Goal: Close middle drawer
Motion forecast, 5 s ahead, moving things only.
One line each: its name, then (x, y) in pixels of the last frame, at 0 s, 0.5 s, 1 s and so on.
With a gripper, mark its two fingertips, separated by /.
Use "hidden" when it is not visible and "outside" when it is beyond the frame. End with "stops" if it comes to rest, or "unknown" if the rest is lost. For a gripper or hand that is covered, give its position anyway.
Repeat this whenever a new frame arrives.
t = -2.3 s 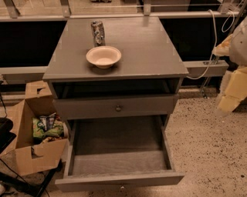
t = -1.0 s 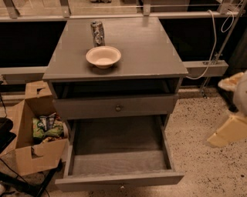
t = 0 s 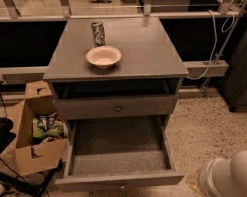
robot gripper: (187, 181)/(191, 187) (186, 192)/(191, 194) (184, 195)/(189, 195) outside outside outside outside outside outside outside outside

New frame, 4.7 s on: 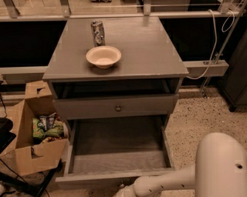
gray wooden drawer with knob: (119, 152) (119, 150) (119, 150) (119, 147) (118, 143) (118, 136) (118, 127) stops
robot gripper: outside (108, 195)/(113, 195) (108, 195)/(113, 195) (106, 195)/(111, 195) (107, 187)/(110, 192) (106, 185)/(110, 189) (106, 172)/(110, 175) (106, 171)/(110, 174) (111, 161)/(114, 165) (115, 152)/(118, 155) (116, 149)/(119, 152)

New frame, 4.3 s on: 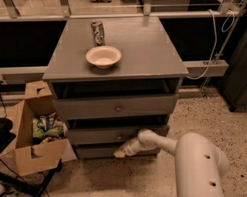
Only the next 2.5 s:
robot gripper: (114, 154)/(117, 157) (116, 150)/(119, 153) (117, 146)/(120, 149) (119, 148)/(123, 152) (123, 164)/(127, 168) (127, 179)/(131, 184)

